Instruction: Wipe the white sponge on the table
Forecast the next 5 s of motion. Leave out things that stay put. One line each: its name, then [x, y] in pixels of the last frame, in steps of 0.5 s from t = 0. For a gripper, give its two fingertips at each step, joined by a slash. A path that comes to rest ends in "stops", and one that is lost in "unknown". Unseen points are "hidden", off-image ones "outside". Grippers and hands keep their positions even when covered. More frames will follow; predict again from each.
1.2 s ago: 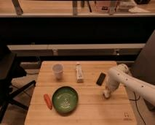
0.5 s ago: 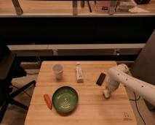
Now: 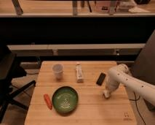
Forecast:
white sponge: [107, 94] [107, 94] [105, 94] [103, 94] [103, 94] [103, 94] [103, 94] [103, 94] [102, 96] [103, 97] [104, 96]
robot's right gripper: [110, 94]/[103, 88] [113, 96]/[101, 85] [108, 95]/[101, 88] [103, 93]/[102, 92] [103, 93]/[102, 93] [103, 92]/[102, 92] [103, 93]/[102, 92] [102, 93]/[101, 93] [101, 95]/[100, 94] [101, 96]/[101, 95] [104, 95]/[103, 94]

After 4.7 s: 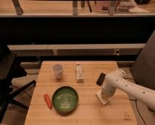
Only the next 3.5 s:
robot's right gripper: [103, 97]/[102, 96] [105, 94]/[104, 94] [104, 94]/[103, 94] [105, 94]/[104, 93] [105, 93]/[104, 93] [105, 93]/[104, 93] stops

